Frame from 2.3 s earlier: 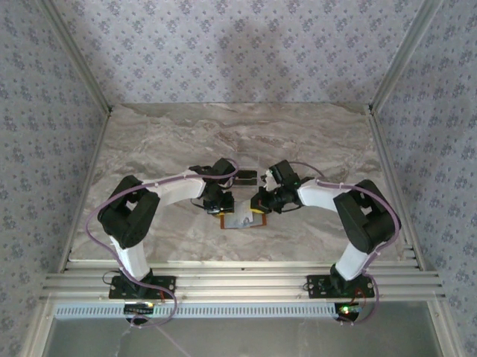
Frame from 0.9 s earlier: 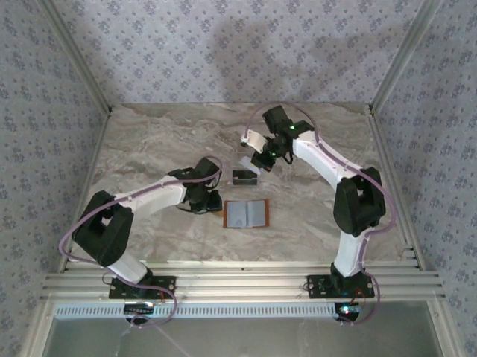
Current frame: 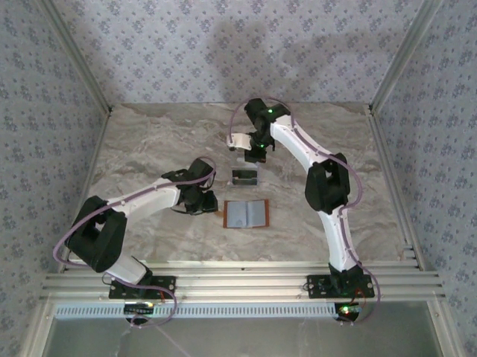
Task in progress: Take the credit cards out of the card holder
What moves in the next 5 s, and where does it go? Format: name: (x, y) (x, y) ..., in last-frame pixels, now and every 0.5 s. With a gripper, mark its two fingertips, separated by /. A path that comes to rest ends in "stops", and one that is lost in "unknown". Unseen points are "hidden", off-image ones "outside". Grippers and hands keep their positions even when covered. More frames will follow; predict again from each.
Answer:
robot's right gripper: (247, 160)/(247, 160) (247, 166)/(247, 166) (246, 165)/(246, 165) (252, 158)/(252, 158) (252, 155)/(252, 155) (250, 161)/(250, 161) (250, 167)/(250, 167) (247, 166)/(246, 159) (246, 153)/(247, 146) (250, 151)/(253, 150) (245, 153)/(246, 154)

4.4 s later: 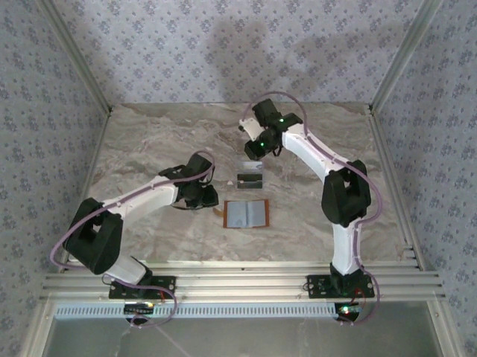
brown leather card holder: (246, 213) (246, 213) (246, 213) (246, 213) (246, 213) (246, 213) (246, 213) (246, 213) (247, 213) (256, 213) (259, 213)
white credit card: (237, 214) (237, 214) (237, 214) (237, 214) (237, 214) (237, 214) (237, 214) (237, 214) (238, 214) (247, 214) (249, 214)
robot's left gripper: (209, 204)/(214, 203) (210, 202)/(216, 201) (210, 202)/(215, 201) (209, 204)/(214, 203) (208, 203)/(213, 202) (202, 197)/(208, 195) (194, 194)/(200, 192) stops
robot's right gripper: (250, 154)/(253, 152) (246, 154)/(248, 154) (243, 155)/(244, 155) (242, 161)/(243, 161) (247, 159)/(247, 159) (248, 166)/(249, 166) (233, 205)/(238, 205) (227, 215)/(233, 214) (228, 215)/(238, 213) (240, 215)/(251, 211) (246, 214)/(258, 210)

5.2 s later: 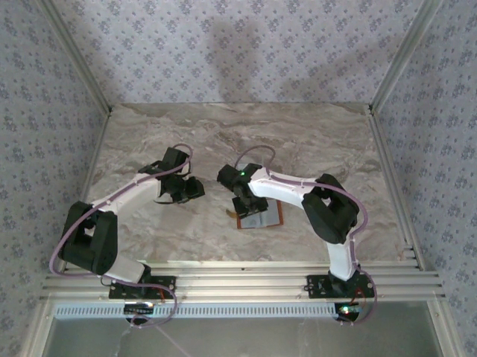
brown leather card holder: (259, 213) (259, 213) (259, 213) (248, 214) stops
white credit card: (250, 214) (250, 214) (250, 214) (238, 216) stops
robot's left gripper: (197, 196)/(202, 194) (199, 193)/(204, 191) (201, 193)/(207, 191) (210, 195)/(215, 193) (224, 208)/(227, 207) (230, 215)/(233, 214) (240, 210)/(243, 209) (253, 215)/(256, 214) (245, 208)/(249, 207) (225, 213)/(229, 212) (225, 215)/(228, 214)
robot's right gripper: (246, 214)/(258, 210) (244, 215)/(255, 211) (249, 214)/(253, 213) (243, 213)/(243, 213) (241, 214)/(242, 214) (239, 211)/(243, 211) (252, 201)/(260, 202) (267, 200)/(275, 202) (261, 201)/(269, 203) (245, 210)/(250, 211) (238, 211)/(243, 212)

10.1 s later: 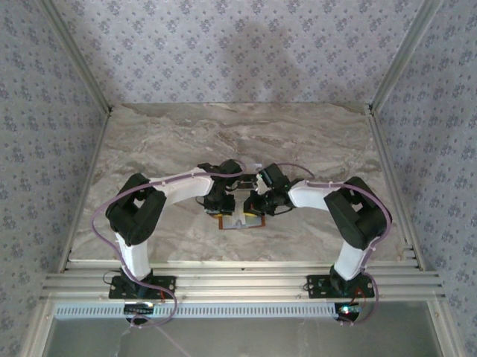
white credit card: (238, 213) (238, 213) (243, 212) (250, 207) (255, 195) (255, 179) (253, 166) stops
robot's left gripper: (221, 215)/(226, 215) (221, 215)/(226, 215) (221, 215)/(226, 215) (222, 215)/(227, 215) (218, 205)/(223, 205) (207, 207)/(213, 205) stops
robot's right gripper: (244, 212)/(244, 212) (242, 212)/(245, 213) (247, 211)/(247, 211) (256, 204)/(257, 204) (259, 192)/(259, 192) (260, 177)/(260, 177) (255, 164)/(255, 164) (250, 160)/(250, 159) (252, 168)/(252, 168) (253, 163)/(254, 158) (253, 156)/(256, 150)

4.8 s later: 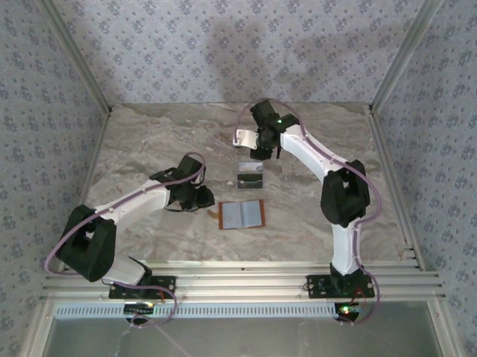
robot's left gripper: (205, 205)/(211, 203) (206, 204)/(213, 202) (206, 208)/(213, 206) (208, 213)/(213, 212) (210, 215)/(212, 214) (210, 215)/(211, 214) (210, 215)/(212, 215) (211, 215)/(212, 215) (208, 214)/(213, 212) (219, 202)/(225, 202) (221, 213)/(225, 213)
robot's right gripper: (255, 155)/(256, 148) (251, 171)/(255, 168) (239, 194)/(243, 193) (228, 205)/(232, 206) (220, 213)/(227, 214) (225, 215)/(232, 216) (235, 214)/(244, 214) (245, 214)/(256, 212) (257, 209)/(269, 207) (255, 207)/(264, 207) (243, 207)/(248, 208)

